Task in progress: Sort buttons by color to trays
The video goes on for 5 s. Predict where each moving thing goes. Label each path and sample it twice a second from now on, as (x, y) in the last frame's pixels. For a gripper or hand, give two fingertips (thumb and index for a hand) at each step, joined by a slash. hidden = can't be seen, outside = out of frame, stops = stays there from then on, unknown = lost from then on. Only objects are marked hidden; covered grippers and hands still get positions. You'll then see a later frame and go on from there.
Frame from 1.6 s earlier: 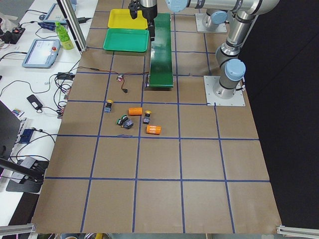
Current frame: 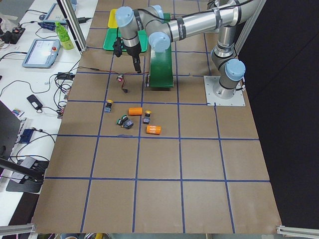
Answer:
plain orange cylinder: (135, 112) (135, 112) (135, 112) (135, 112) (137, 106) (144, 90) (152, 75) (159, 70) (163, 71) (163, 70) (161, 68)
robot's left gripper: (140, 85)/(138, 73) (138, 110)/(138, 98) (135, 116)/(135, 104) (137, 118)/(136, 107) (137, 115)/(137, 108) (134, 94)/(136, 88) (148, 78)/(153, 74) (158, 71)/(164, 68) (160, 73)/(166, 71) (152, 68)/(164, 65) (133, 73)/(146, 70)

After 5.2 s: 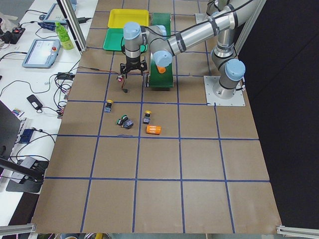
plain orange cylinder: (161, 68) hidden hidden hidden hidden (160, 57) hidden hidden hidden hidden hidden
yellow push button: (109, 106) (109, 106) (109, 106) (109, 107) (110, 107) (115, 100) (125, 87) (135, 81) (146, 74) (157, 67) (157, 66)
robot's left gripper: (124, 82)/(138, 80) (109, 97)/(123, 97) (101, 105)/(115, 106) (103, 107)/(116, 107) (105, 108)/(118, 108) (109, 106)/(116, 106) (123, 88)/(130, 87) (146, 73)/(152, 72) (154, 69)/(160, 68) (152, 68)/(164, 65) (144, 73)/(157, 70)

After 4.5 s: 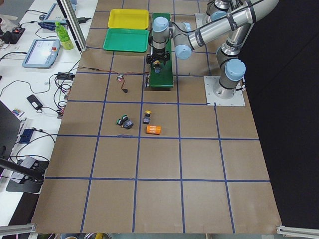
plain orange cylinder: hidden hidden hidden (160, 46) (160, 45) (160, 43) (160, 41) (160, 39) hidden hidden hidden
yellow push button: (157, 67) (157, 66) (157, 64) (157, 62) (157, 60) (157, 58) hidden hidden hidden hidden hidden
yellow push button: (147, 118) (147, 118) (147, 118) (147, 118) (147, 118) (147, 118) (147, 106) (148, 88) (155, 71) hidden hidden
robot's left gripper: (152, 68)/(164, 65) (144, 74)/(157, 70) (141, 95)/(155, 93) (141, 111)/(155, 110) (139, 117)/(153, 116) (140, 118)/(153, 117) (143, 116)/(150, 115) (145, 91)/(152, 90) (153, 72)/(159, 71) (157, 69)/(165, 67) (150, 68)/(162, 66)

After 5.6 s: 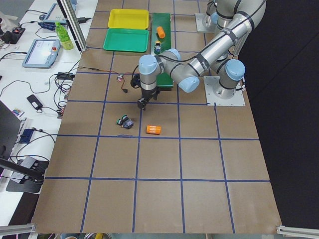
plain orange cylinder: (160, 32) (160, 31) (160, 30) (160, 28) hidden hidden hidden hidden hidden hidden (160, 19)
yellow push button: (158, 47) (158, 45) (158, 44) (158, 42) hidden hidden hidden hidden hidden hidden (158, 32)
yellow push button: hidden hidden (160, 61) (160, 58) hidden hidden hidden hidden hidden hidden (160, 47)
orange cylinder with white lettering: (154, 130) (154, 130) (154, 129) (154, 126) (157, 95) (159, 68) (160, 67) (162, 66) hidden hidden hidden
person's hand: outside outside outside outside outside outside outside (12, 18)/(10, 21) (14, 20)/(12, 23) (16, 23)/(14, 26) (18, 25)/(16, 28)
robot's left gripper: (144, 107)/(155, 98) (144, 130)/(150, 118) (151, 133)/(154, 121) (151, 125)/(153, 118) (149, 93)/(154, 88) (155, 69)/(161, 66) (159, 64)/(165, 63) (159, 65)/(167, 64) (151, 63)/(164, 61) (139, 87)/(151, 81) (126, 113)/(137, 105)
robot's right gripper: outside (156, 1)/outside (156, 1)/outside (156, 2)/outside (156, 2)/outside (156, 2)/outside (156, 2)/outside (156, 2)/outside (156, 2)/outside (155, 5)/(165, 2) (152, 15)/(163, 14)

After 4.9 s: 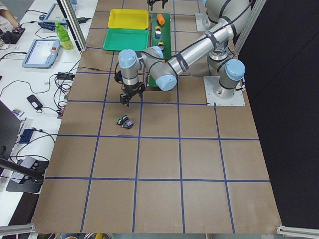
plain orange cylinder: (160, 19) (160, 18) (160, 17) (160, 16) (160, 15) (159, 13) (159, 12) (159, 11) (156, 10) (155, 10) (153, 10)
yellow push button: (158, 32) (158, 31) (158, 30) (156, 26) (153, 20) (150, 15) (142, 13) (135, 14) (135, 18) stops
yellow push button: (160, 47) (160, 45) (160, 44) (160, 43) hidden hidden hidden hidden hidden hidden (160, 33)
orange cylinder with white lettering: hidden hidden hidden (161, 57) (161, 55) (161, 54) hidden hidden hidden hidden (161, 45)
green push button: (127, 121) (127, 121) (127, 121) (131, 112) (140, 94) (149, 76) (157, 69) (162, 68) (162, 66) (161, 65) (161, 63)
robot's left gripper: (127, 111)/(138, 102) (123, 126)/(133, 117) (125, 128)/(135, 118) (128, 125)/(132, 120) (134, 106)/(137, 101) (151, 78)/(152, 73) (163, 68)/(163, 64) (164, 69)/(164, 65) (154, 73)/(153, 63) (137, 97)/(136, 85) (122, 119)/(123, 106)
robot's right gripper: (152, 14)/(163, 12) (153, 22)/(163, 20) (153, 26)/(163, 24) (154, 28)/(164, 26) (157, 30)/(161, 28) (150, 24)/(154, 23) (136, 16)/(140, 15) (134, 17)/(138, 16) (132, 15)/(139, 12) (135, 9)/(144, 5) (144, 10)/(153, 6)

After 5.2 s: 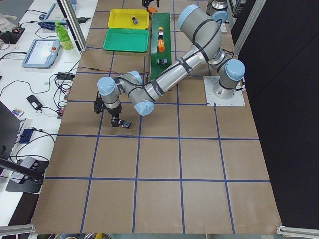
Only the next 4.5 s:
yellow push button: (160, 33) (160, 32) (160, 30) (160, 29) hidden hidden hidden hidden hidden (136, 17)
orange cylinder with white lettering: (161, 45) (161, 44) (161, 43) (161, 41) hidden hidden hidden hidden hidden (161, 33)
green push button: (161, 62) (161, 60) (161, 59) (161, 57) hidden hidden hidden hidden hidden (162, 48)
green push button: (124, 123) (125, 120) (126, 117) (127, 114) (136, 100) (147, 85) (158, 70) (160, 66) stops
robot's left gripper: (118, 125)/(120, 112) (120, 130)/(124, 118) (126, 130)/(129, 121) (131, 117)/(133, 111) (143, 92)/(144, 87) (158, 72)/(158, 68) (164, 70)/(163, 66) (161, 69)/(159, 61) (152, 52)/(151, 42) (156, 44)/(155, 34)
robot's right gripper: (148, 12)/(158, 8) (152, 18)/(161, 14) (151, 24)/(161, 21) (152, 26)/(162, 23) (155, 26)/(165, 24) (158, 28)/(167, 25) (160, 28)/(165, 27) (153, 20)/(157, 19) (135, 16)/(139, 14) (131, 16)/(135, 15)

